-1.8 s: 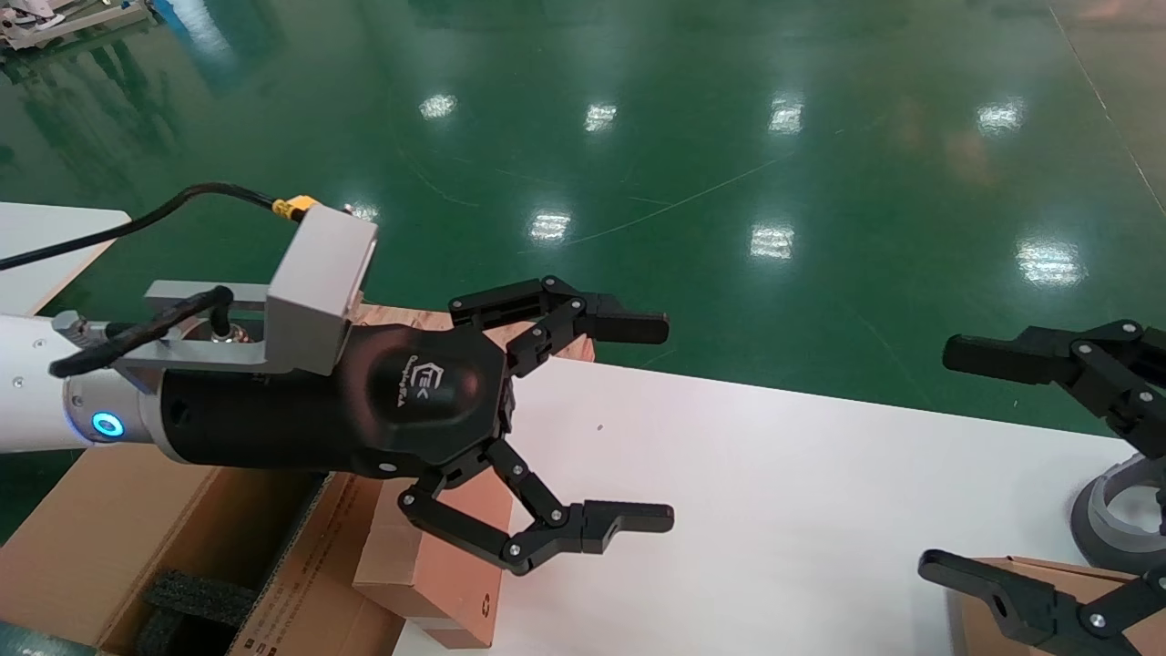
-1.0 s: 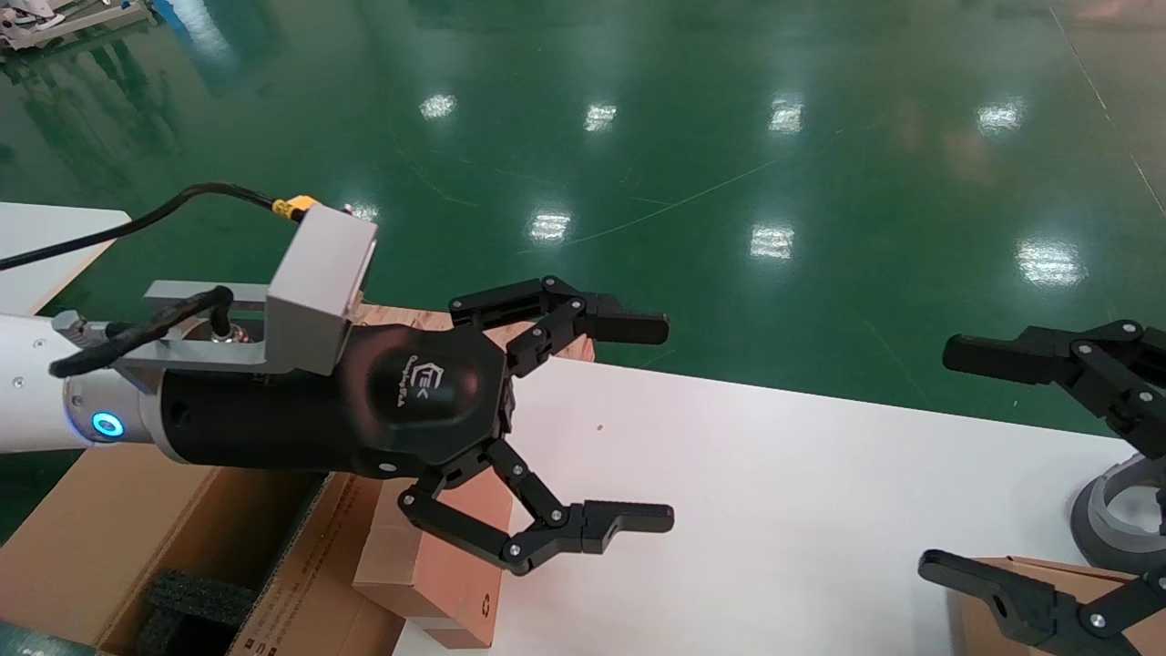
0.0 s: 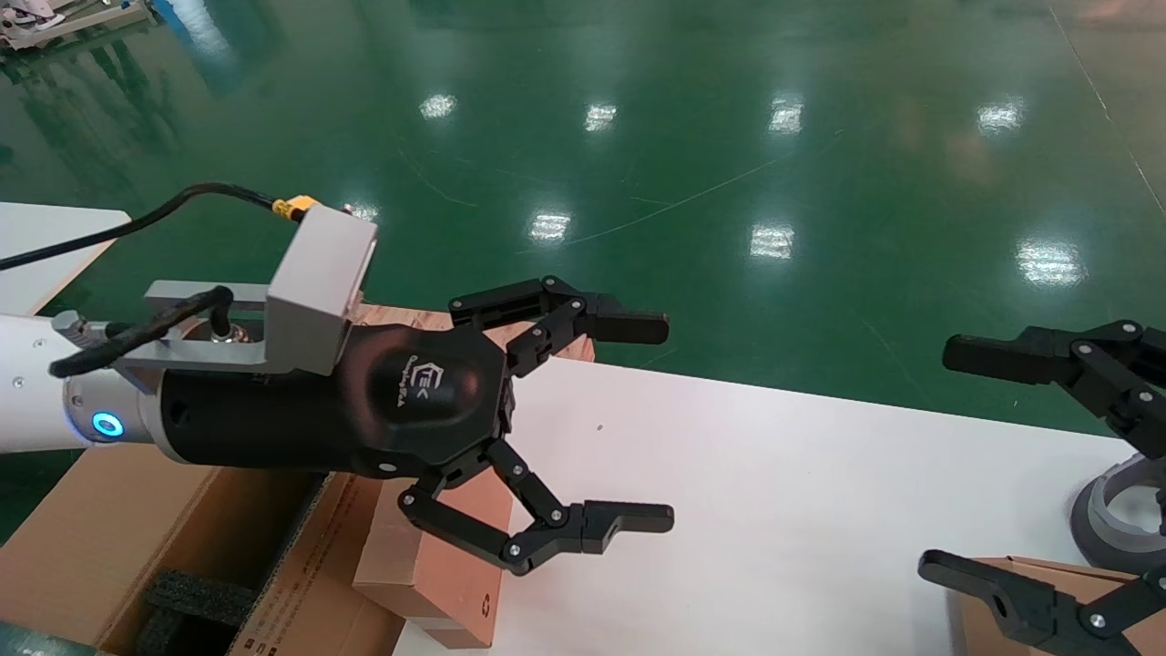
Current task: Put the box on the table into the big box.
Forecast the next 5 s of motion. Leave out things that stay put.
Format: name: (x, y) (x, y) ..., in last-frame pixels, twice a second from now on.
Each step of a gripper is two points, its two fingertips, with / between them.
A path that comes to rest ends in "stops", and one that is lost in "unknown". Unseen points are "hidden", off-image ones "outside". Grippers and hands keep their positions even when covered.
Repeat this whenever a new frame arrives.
robot's left gripper: (671, 529)/(675, 361) (635, 495)/(637, 354) (579, 441)/(580, 328) (545, 424)/(544, 325) (517, 437)/(508, 351) (464, 486)/(448, 408) (426, 518)/(403, 444) (427, 544)/(399, 473) (440, 563)/(409, 496) (440, 553)/(406, 491) (450, 533)/(415, 473)

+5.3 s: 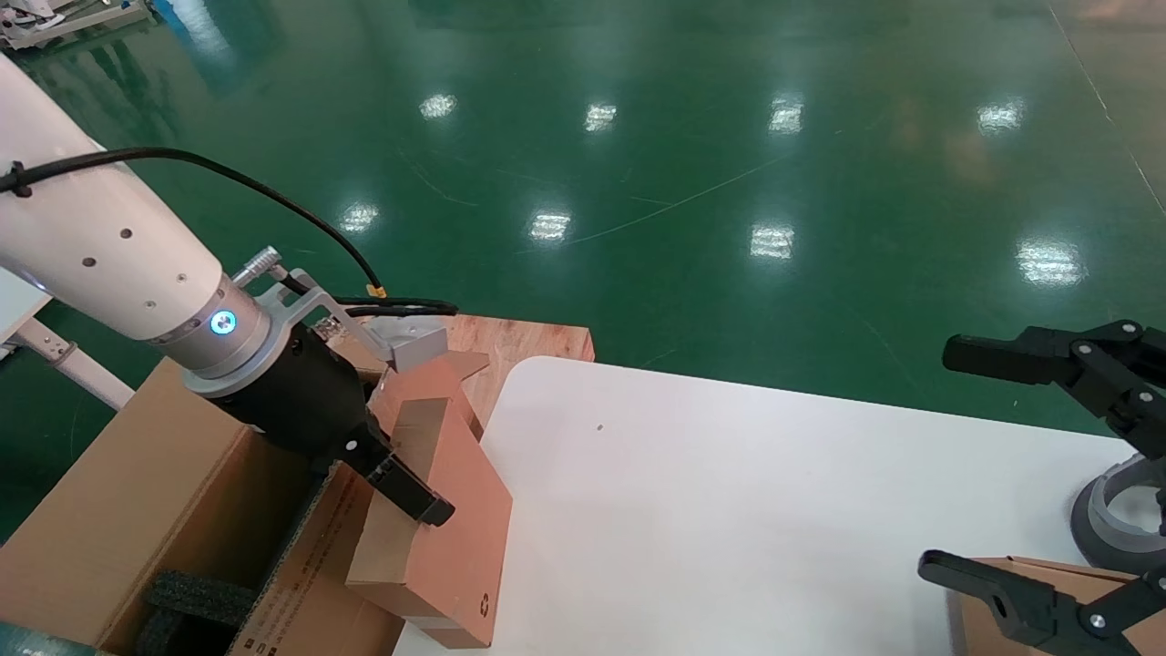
small brown cardboard box: (434, 525) (429, 527) (429, 519) (442, 443) (453, 205) (357, 55) (209, 162) (126, 297) (99, 394) (139, 431) (180, 469)
robot's left gripper: (452, 529)/(417, 470) (453, 526)/(420, 472) (451, 519)/(429, 483) (467, 453)/(450, 429) (469, 207)/(451, 193) (355, 35)/(331, 20) (241, 150)/(219, 131) (162, 281)/(144, 262) (142, 359)/(124, 342) (192, 403)/(174, 389) (222, 433)/(204, 423)
robot's right gripper: (1111, 634)/(1121, 422) (1111, 633)/(1122, 422) (1101, 620)/(1112, 427) (1073, 577)/(1084, 446) (1056, 526)/(1061, 481) (1055, 507)/(1056, 497) (1055, 508)/(1057, 496) (1057, 531)/(1063, 477) (1076, 582)/(1087, 444) (1102, 622)/(1113, 426) (1110, 633)/(1121, 422)

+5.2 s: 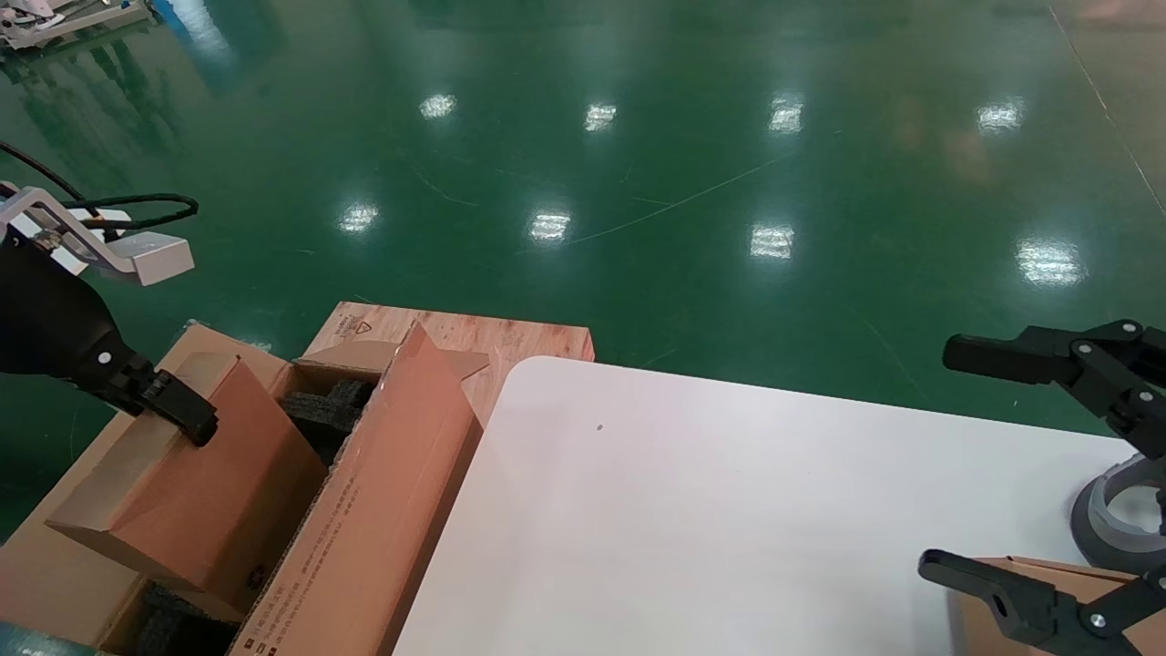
small brown cardboard box: (193, 481) (215, 461) (207, 455) (197, 451) (182, 452) (189, 454) (202, 457) (211, 468) (220, 479) (220, 497) (248, 523)
robot's left gripper: (229, 435)/(211, 425) (244, 424)/(226, 415) (237, 421)/(219, 413) (226, 413)/(208, 405) (212, 418)/(194, 409) (214, 416)/(196, 407) (231, 424)/(215, 413) (241, 442)/(227, 432) (247, 449)/(234, 439) (250, 451)/(233, 438) (258, 452)/(227, 429)

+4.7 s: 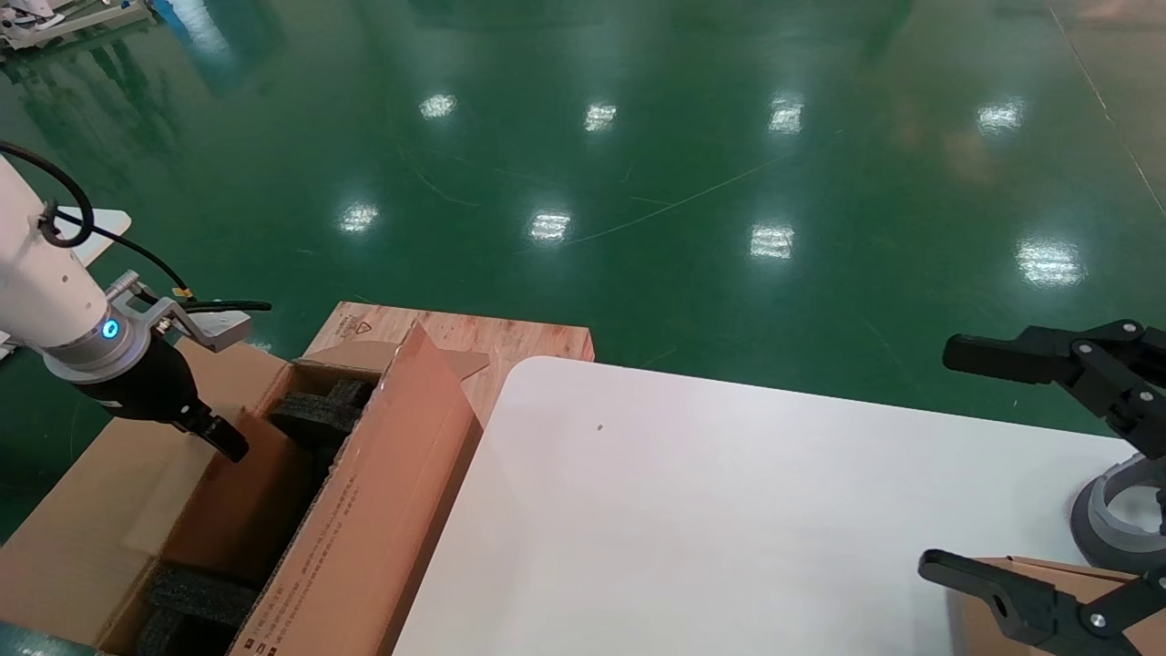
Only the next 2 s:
small brown cardboard box: (220, 505) (266, 536) stops
robot's left gripper: (252, 453)/(230, 436) (267, 445)/(229, 416) (312, 381)/(270, 347) (344, 332)/(308, 292) (375, 328)/(342, 286)

